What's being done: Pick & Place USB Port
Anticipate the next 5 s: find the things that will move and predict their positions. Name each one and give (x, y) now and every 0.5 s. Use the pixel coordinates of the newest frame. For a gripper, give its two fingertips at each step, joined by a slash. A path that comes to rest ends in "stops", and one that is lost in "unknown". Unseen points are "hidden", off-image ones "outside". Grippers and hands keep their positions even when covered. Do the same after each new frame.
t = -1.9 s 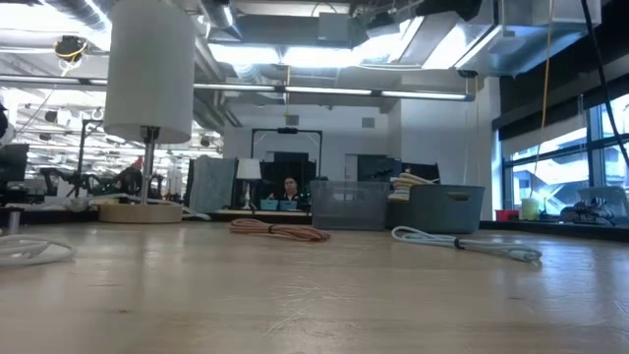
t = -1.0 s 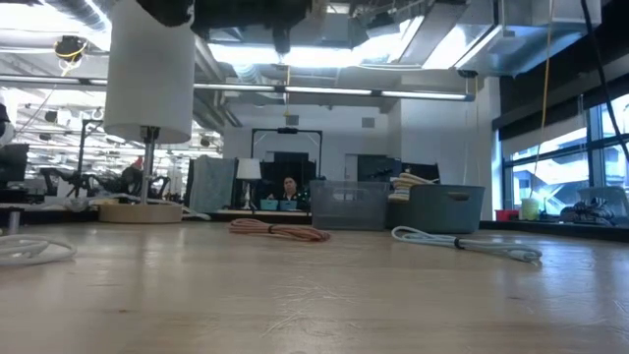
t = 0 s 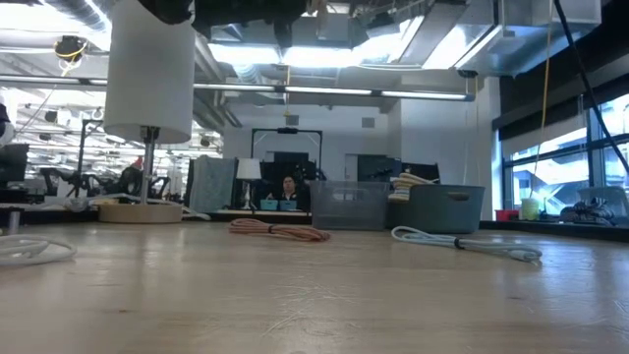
beige rope bundle: (316, 7) (316, 7) (330, 9) (398, 23) (438, 64) (439, 126) (432, 149) (424, 162) (415, 175) stops
robot's left gripper: outside outside outside outside outside outside outside outside outside (303, 1)/outside outside
robot's right gripper: outside outside outside outside (426, 68)/(427, 70) (422, 119)/(424, 122) (415, 150)/(416, 153) (412, 164)/(416, 168) (397, 128)/(408, 144) outside outside

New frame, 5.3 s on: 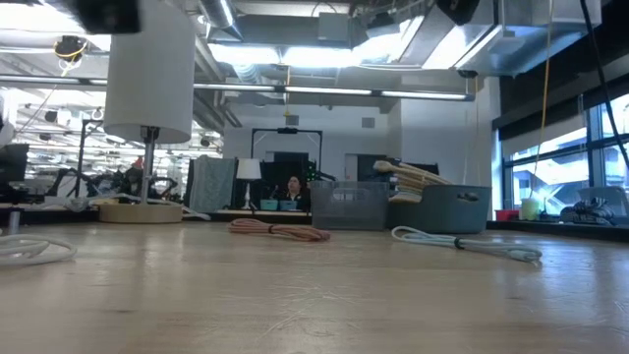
beige rope bundle: hidden hidden hidden hidden hidden (49, 69) hidden hidden (339, 3) (334, 3) (332, 3)
white coiled cable: (24, 251) (24, 251) (24, 251) (24, 251) (45, 256) (67, 262) stops
robot's left gripper: (133, 2)/outside outside outside outside outside (113, 15)/(112, 14) outside outside outside stops
robot's right gripper: outside outside outside/(422, 8) outside/(416, 13) outside/(410, 6) outside/(411, 5) outside outside outside outside outside

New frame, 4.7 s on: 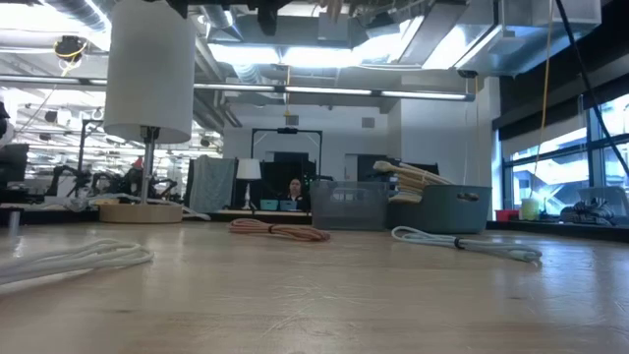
beige rope bundle: (332, 3) (332, 3) (338, 7) (390, 40) (423, 83) (434, 118) (438, 140) (436, 154) (435, 167) stops
robot's right gripper: outside outside outside (368, 10)/(368, 14) (399, 72)/(400, 74) (408, 124)/(409, 125) (416, 152)/(417, 154) (410, 161)/(413, 163) (400, 153)/(408, 161) (398, 118)/(406, 126) outside

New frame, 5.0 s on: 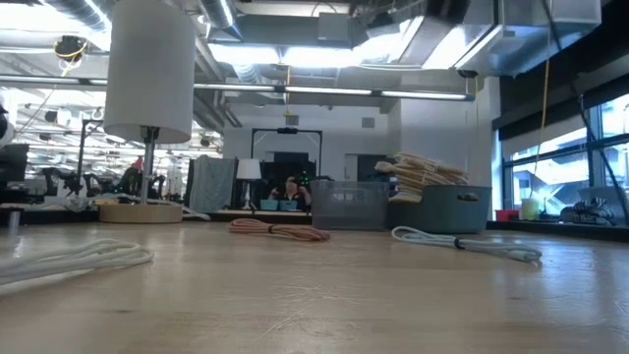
white coiled cable: (67, 262) (67, 262) (67, 262) (67, 262) (67, 262) (67, 262) (67, 262) (67, 262) (90, 263) (189, 146) (260, 78)
robot's left gripper: outside outside outside (172, 53)/(167, 10) (114, 73)/(115, 11) (123, 198)/(184, 155) outside/(49, 123) (6, 252)/(93, 212) (54, 263)/(60, 261) (217, 144)/(218, 143) (275, 37)/(276, 37)
robot's right gripper: outside outside (515, 41)/(515, 72) (441, 4)/(439, 36) (440, 48)/(444, 57) (432, 33)/(433, 39) stops

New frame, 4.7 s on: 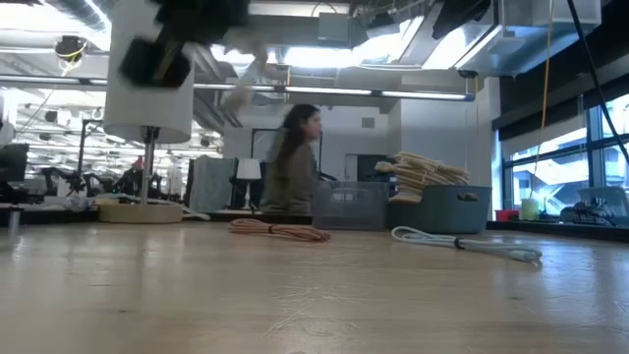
white coiled cable: (244, 67) (271, 86) (297, 104) (316, 134) (323, 165) (330, 188) (339, 210) (342, 218) stops
robot's left gripper: (264, 62)/(264, 62) (286, 45)/(286, 45) (308, 94)/(308, 93) (330, 121)/(330, 121) (331, 154)/(331, 154) (329, 174)/(330, 173) (329, 176)/(339, 163) (336, 113)/(342, 93) (248, 147)/(239, 139) (264, 172)/(246, 173) (266, 220)/(245, 222)
robot's right gripper: (436, 32)/(435, 39) (428, 27)/(430, 35) (421, 24)/(425, 33) (420, 24)/(425, 33) (421, 24)/(425, 33) (421, 24)/(425, 33) (421, 24)/(425, 33) (426, 28)/(429, 36) (426, 30)/(429, 38) (420, 26)/(424, 35) (420, 26)/(424, 35)

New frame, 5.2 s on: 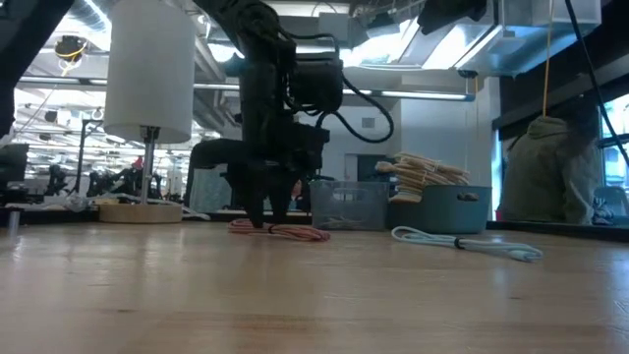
orange coiled cable: (279, 230) (279, 230) (290, 181) (329, 75) (345, 115) (342, 154) (332, 176) (332, 187) (334, 197) (336, 208) (336, 208)
translucent grey bin: (350, 206) (350, 206) (350, 206) (350, 206) (350, 206) (350, 206) (350, 206) (344, 205) (336, 205) stops
robot's left gripper: (278, 221)/(258, 223) (269, 238)/(258, 238) (277, 185)/(276, 185) (339, 53)/(339, 51) (351, 103)/(351, 102) (354, 141)/(355, 140) (337, 171)/(338, 170) (335, 195)/(336, 194) (341, 190)/(345, 187) (349, 180)/(360, 166) (363, 64)/(368, 47)
robot's right gripper: (420, 26)/(423, 34) (419, 26)/(423, 34) (420, 26)/(424, 35) (408, 19)/(413, 27) (411, 19)/(415, 29) (411, 19)/(415, 28) (411, 18)/(415, 28) (411, 14)/(414, 25) (410, 11)/(413, 23) (411, 10)/(413, 23) (416, 15)/(417, 27)

